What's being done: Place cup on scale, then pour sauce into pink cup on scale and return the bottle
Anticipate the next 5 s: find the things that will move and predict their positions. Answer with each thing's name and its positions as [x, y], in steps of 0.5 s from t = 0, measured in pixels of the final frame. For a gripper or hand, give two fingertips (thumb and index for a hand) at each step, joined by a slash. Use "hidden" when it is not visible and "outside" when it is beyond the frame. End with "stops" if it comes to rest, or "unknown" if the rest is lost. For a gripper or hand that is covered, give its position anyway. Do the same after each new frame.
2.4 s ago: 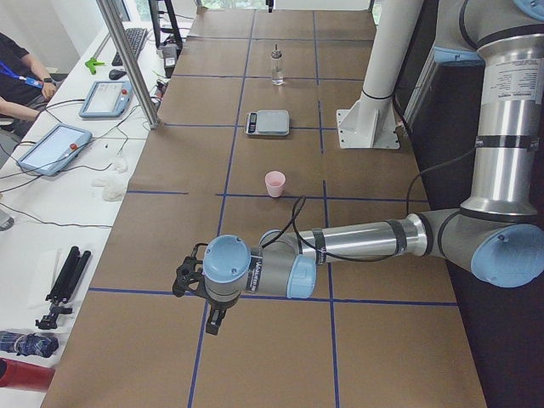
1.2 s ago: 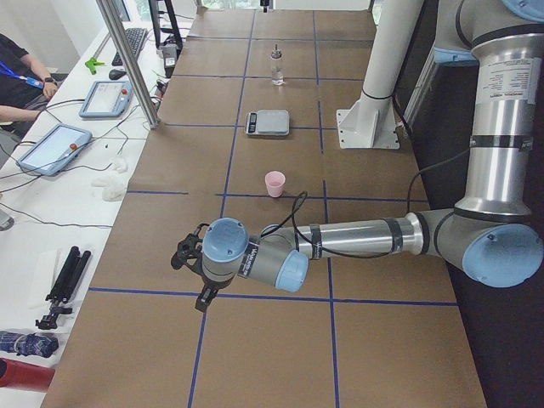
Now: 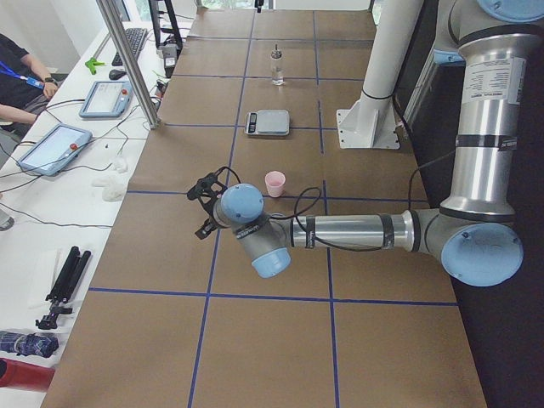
pink cup: [275, 184] [275, 184] [275, 184] [275, 184] [276, 181] [276, 176] [277, 172] [276, 131] [273, 118] [270, 112] [270, 112]
robot's left gripper: [207, 226]/[228, 206] [239, 200]/[252, 179] [261, 192]/[265, 175] [269, 194]/[272, 180] [275, 194]/[278, 181] [277, 190]/[277, 189] [275, 170]/[275, 170] [275, 129]/[275, 129] [271, 115]/[271, 114] stops

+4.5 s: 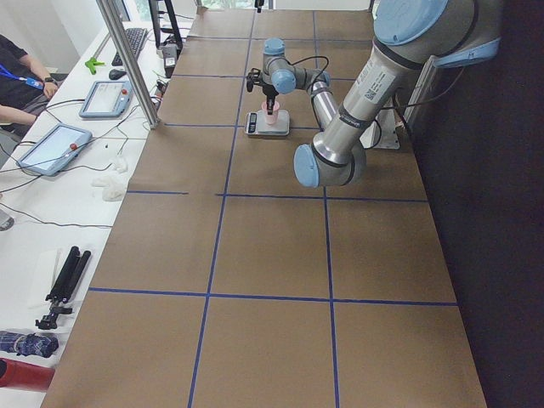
robot's left gripper: [270, 115]/[270, 114] [270, 117]/[270, 113] [265, 118]/[268, 104] [247, 133]/[256, 119] [228, 201]/[240, 183] [224, 312]/[240, 281] [240, 339]/[253, 306] [240, 338]/[254, 305] [239, 336]/[253, 303] [237, 333]/[251, 300] [235, 328]/[250, 295]
robot's right gripper: [259, 13]/[256, 9] [259, 13]/[256, 9] [256, 11]/[252, 6] [253, 9]/[249, 4] [256, 13]/[253, 9] [264, 24]/[262, 20] [278, 37]/[277, 31] [287, 50]/[286, 43] [292, 62]/[291, 54] [290, 71]/[288, 63] [287, 72]/[285, 63]

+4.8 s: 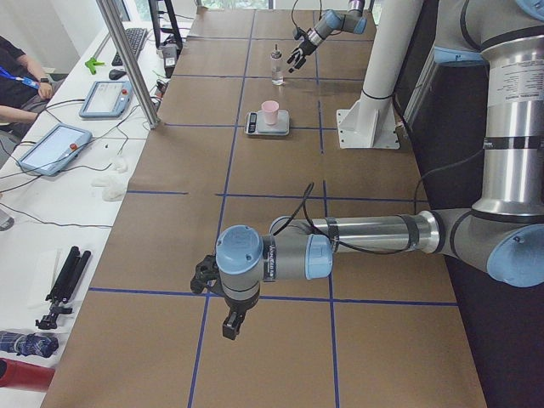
clear glass sauce bottle: [277, 67] [277, 67] [277, 67] [277, 67] [277, 67] [276, 66] [274, 64] [273, 63] [268, 59] [264, 57] [263, 61]
human hand (person's left) on the right: [41, 93]/[45, 99] [41, 93]/[46, 99] [42, 93]/[47, 99] [42, 93]/[47, 99] [42, 93]/[47, 99] [42, 93]/[47, 99] [42, 93]/[47, 99] [42, 93]/[47, 99] [42, 93]/[47, 99] [42, 91]/[46, 97] [31, 80]/[32, 86]
human hand (person's right) on the left: [41, 116]/[44, 121] [41, 115]/[45, 120] [41, 116]/[44, 121] [39, 118]/[42, 124] [37, 121]/[39, 127] [37, 122]/[39, 127] [37, 122]/[39, 127] [37, 121]/[39, 127] [37, 120]/[40, 126] [25, 90]/[29, 95] [18, 74]/[24, 80]
robot's left gripper: [236, 331]/[251, 298] [235, 326]/[250, 294] [236, 327]/[251, 295] [236, 327]/[251, 295] [236, 327]/[251, 295] [236, 327]/[251, 295] [236, 327]/[251, 295] [236, 327]/[251, 295] [239, 328]/[253, 295] [238, 309]/[244, 276] [237, 305]/[243, 272]
robot's right gripper: [289, 73]/[287, 64] [284, 70]/[283, 61] [280, 68]/[278, 58] [278, 67]/[277, 57] [277, 68]/[276, 58] [274, 76]/[273, 67] [272, 76]/[271, 68] [269, 70]/[268, 63] [264, 66]/[263, 58] [260, 65]/[258, 56] [256, 69]/[253, 58]

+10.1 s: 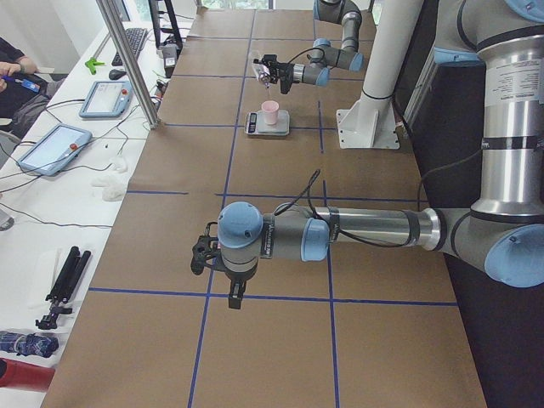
clear glass sauce bottle: [261, 70] [262, 71] [262, 73] [263, 74] [265, 70] [267, 66] stops
human hand (person's right) on the left: [14, 65]/[20, 68] [15, 63]/[21, 67] [15, 61]/[21, 65] [14, 61]/[20, 65] [8, 74]/[12, 79] [5, 79]/[8, 85] [8, 71]/[12, 77] [10, 64]/[15, 69] [12, 60]/[17, 65] stops
robot's right gripper: [255, 72]/[254, 62] [255, 73]/[254, 62] [257, 81]/[255, 67] [260, 83]/[257, 69] [262, 77]/[260, 65] [261, 75]/[262, 67] [264, 73]/[265, 65] [266, 68]/[267, 61] [264, 70]/[266, 63] stops

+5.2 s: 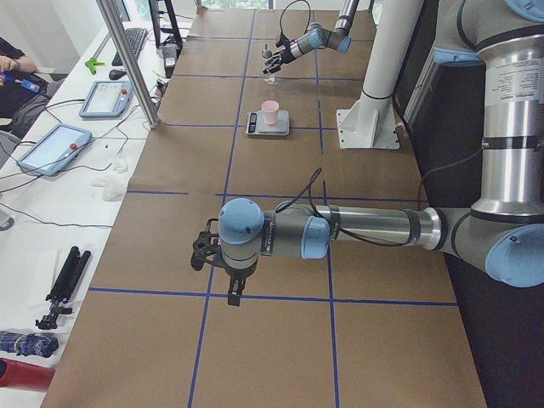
robot's right gripper: [263, 72]/[265, 65] [264, 73]/[265, 63] [264, 73]/[265, 63] [269, 77]/[270, 66] [277, 79]/[277, 68] [281, 68]/[280, 56] [273, 58]/[270, 45] [269, 44]/[265, 33] [265, 31]/[263, 20] [266, 21]/[265, 11] [273, 19]/[272, 9]

